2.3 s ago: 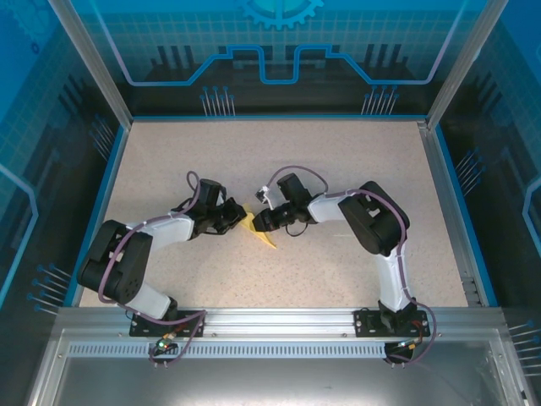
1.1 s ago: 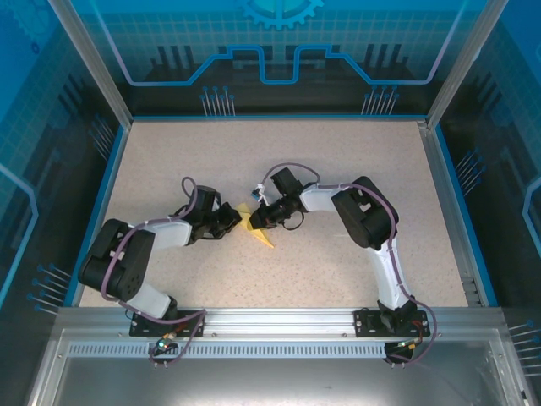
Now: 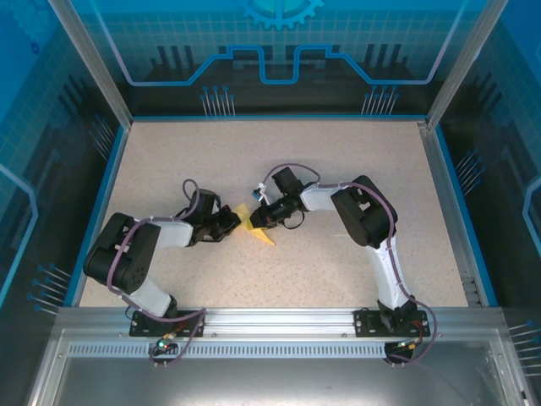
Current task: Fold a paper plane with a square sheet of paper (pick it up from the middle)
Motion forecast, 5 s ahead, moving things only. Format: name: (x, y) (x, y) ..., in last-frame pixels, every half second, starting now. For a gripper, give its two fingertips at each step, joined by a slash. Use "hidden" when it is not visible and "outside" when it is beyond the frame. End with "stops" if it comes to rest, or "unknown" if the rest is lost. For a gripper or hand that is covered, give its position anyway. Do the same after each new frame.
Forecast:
robot's left gripper: (239, 223)/(239, 222) (240, 222)/(240, 221) (240, 222)/(240, 221) (240, 222)/(240, 221) (241, 218)/(242, 217) (245, 214)/(247, 212) (247, 223)/(249, 222) stops
robot's right gripper: (249, 229)/(250, 229) (248, 228)/(250, 229) (250, 228)/(253, 228) (257, 233)/(260, 233) (259, 235)/(259, 235) (259, 234)/(259, 234) (259, 234)/(259, 234) (258, 233)/(260, 234) (261, 225)/(266, 224) (255, 237)/(257, 236) (258, 241)/(261, 240)

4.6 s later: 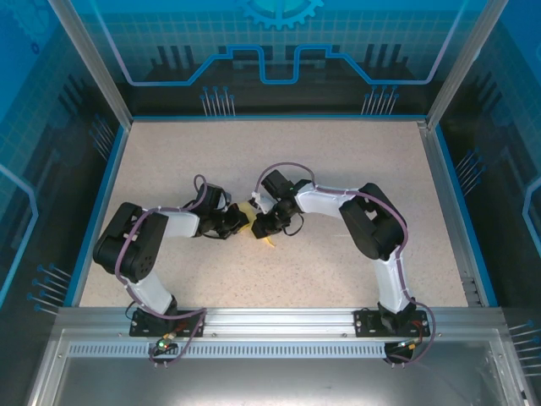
robot's right gripper: (255, 237)/(258, 237) (259, 241)/(262, 240) (264, 238)/(268, 236) (266, 241)/(269, 239) (266, 241)/(267, 240) (264, 241)/(265, 240) (264, 240)/(265, 240) (264, 241)/(265, 241) (263, 240)/(265, 240) (264, 234)/(267, 233) (256, 237)/(259, 236)

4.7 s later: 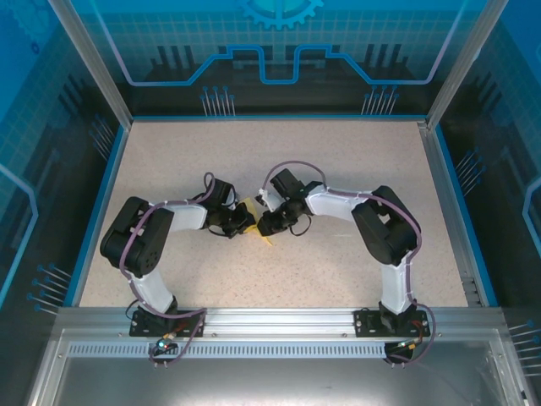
robot's left gripper: (254, 226)/(255, 226) (254, 227)/(255, 226) (254, 227)/(255, 226) (254, 226)/(255, 226) (254, 226)/(255, 226) (254, 226)/(255, 226) (253, 226)/(255, 225) (243, 217)/(244, 216) (230, 207)/(231, 206) (219, 190)/(220, 188) (244, 212)/(245, 212)
robot's right gripper: (260, 234)/(262, 233) (260, 238)/(262, 237) (264, 239)/(266, 238) (274, 245)/(276, 245) (268, 238)/(273, 236) (260, 238)/(262, 237) stops

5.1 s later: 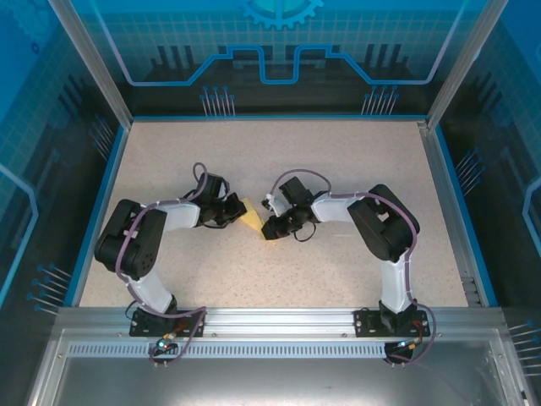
yellow paper plane: (250, 217) (251, 217) (252, 217) (253, 217) (253, 217) (254, 218) (255, 219) (255, 217) (276, 205) (288, 212) (283, 216)
robot's left gripper: (244, 212)/(245, 212) (245, 212)/(246, 212) (246, 212)/(246, 212) (246, 212)/(247, 212) (244, 213)/(247, 211) (239, 209)/(255, 203) (242, 214)/(257, 211) (247, 212)/(248, 212) (262, 193)/(263, 193) (278, 206)/(278, 205) (269, 215)/(269, 215)
robot's right gripper: (263, 238)/(264, 238) (258, 231)/(259, 230) (252, 227)/(253, 227) (264, 239)/(265, 239) (277, 239)/(280, 237) (303, 215)/(319, 213) (307, 216)/(325, 214) (308, 215)/(326, 214) (315, 211)/(334, 211) (307, 213)/(324, 214) (286, 218)/(299, 218)

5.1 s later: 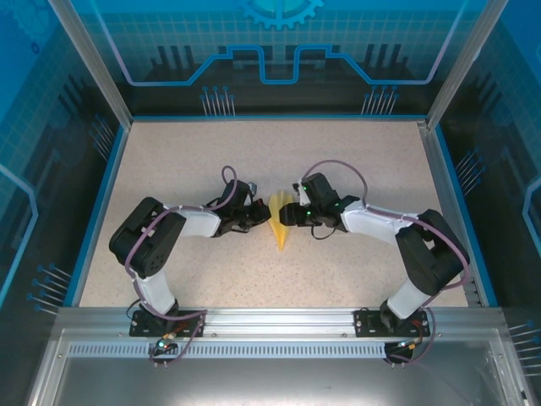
yellow paper plane: (281, 217) (281, 217) (281, 218) (280, 219) (279, 221) (279, 221) (280, 221) (278, 218) (275, 195) (273, 185) (273, 186)
robot's left gripper: (269, 215)/(270, 214) (269, 215)/(270, 214) (269, 215)/(270, 214) (269, 216)/(269, 215) (267, 218)/(267, 217) (245, 209)/(253, 204) (231, 211)/(239, 204) (228, 214)/(238, 206) (204, 223)/(227, 208) (200, 225)/(224, 211) (200, 226)/(224, 211)
robot's right gripper: (282, 217)/(294, 217) (281, 222)/(293, 221) (277, 227)/(288, 226) (271, 228)/(284, 228) (280, 227)/(285, 227) (282, 226)/(287, 226) (281, 230)/(288, 229) (281, 229)/(286, 228) (279, 198)/(281, 198) (275, 195)/(277, 195) (273, 197)/(279, 196)

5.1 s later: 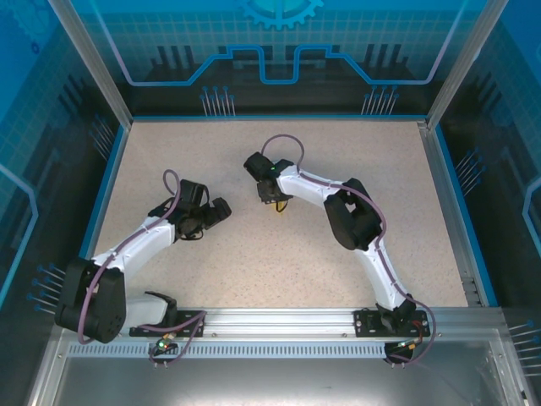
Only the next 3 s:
robot's left gripper: (200, 226)/(224, 212) (186, 213)/(213, 199) (151, 206)/(181, 194) (154, 204)/(183, 196) (170, 195)/(197, 192) (176, 190)/(204, 189) (177, 190)/(204, 189)
robot's right gripper: (273, 196)/(280, 195) (288, 163)/(316, 162) (372, 187)/(404, 194) (367, 195)/(398, 198) (353, 190)/(382, 188) (349, 190)/(377, 187) (349, 190)/(377, 187)

